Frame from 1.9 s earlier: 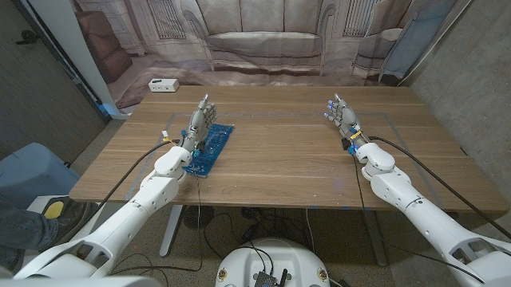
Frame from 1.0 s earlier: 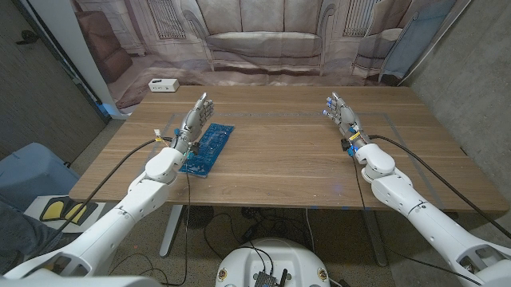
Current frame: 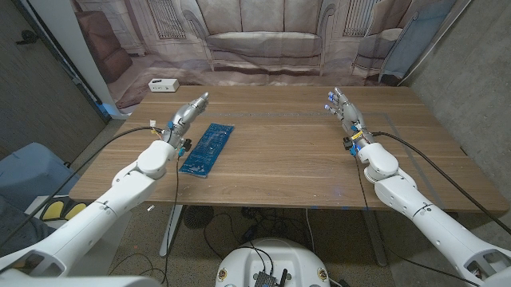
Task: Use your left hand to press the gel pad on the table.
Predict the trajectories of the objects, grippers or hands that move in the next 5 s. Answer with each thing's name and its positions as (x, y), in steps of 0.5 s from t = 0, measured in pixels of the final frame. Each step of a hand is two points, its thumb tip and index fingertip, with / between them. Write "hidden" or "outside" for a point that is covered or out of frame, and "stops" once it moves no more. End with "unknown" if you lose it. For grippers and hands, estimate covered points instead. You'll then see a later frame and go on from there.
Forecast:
left robot hand: (208, 93)/(207, 98) (209, 95)/(205, 99) (209, 96)/(203, 99) (207, 99)/(200, 101) (207, 103)/(200, 103) (213, 109)/(203, 105) (218, 112)/(207, 105) (222, 113)/(211, 106) (223, 116)/(212, 109) (224, 121)/(214, 113) (226, 124)/(215, 116)

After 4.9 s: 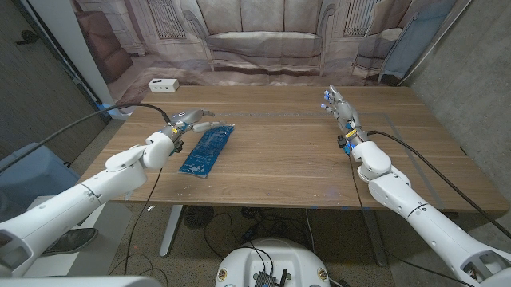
left robot hand: (225, 124)/(215, 115) (228, 127)/(216, 119) (230, 130)/(218, 121) (231, 132)/(221, 124) (232, 135)/(223, 126) (234, 137)/(224, 128) (235, 138)/(224, 129) (235, 139)/(224, 129) stops

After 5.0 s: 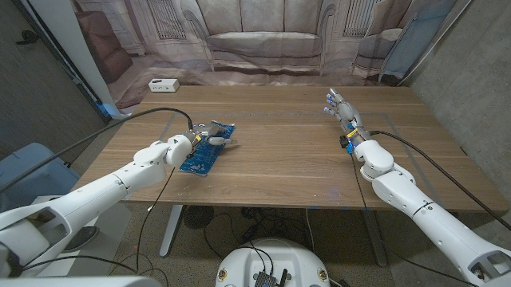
left robot hand: (237, 142)/(225, 130) (238, 141)/(225, 130) (239, 141)/(226, 131) (240, 142)/(226, 131) (240, 143)/(227, 132) (240, 143)/(227, 132) (239, 143)/(226, 132) (238, 139)/(225, 129) (236, 133)/(224, 125) (234, 129)/(222, 121) (230, 125)/(219, 116)

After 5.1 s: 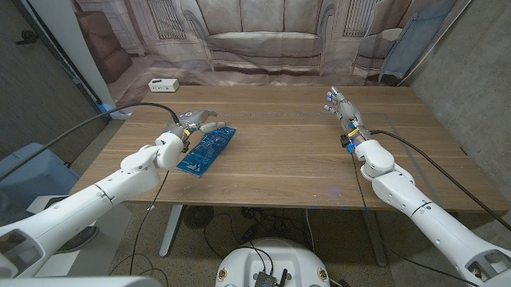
left robot hand: (229, 124)/(218, 115) (227, 117)/(215, 111) (225, 113)/(213, 107) (223, 108)/(212, 103) (221, 104)/(210, 100) (220, 100)/(210, 98) (220, 96)/(212, 97) (218, 94)/(211, 96) (217, 92)/(211, 96) (216, 91)/(214, 96) (215, 90)/(218, 96)

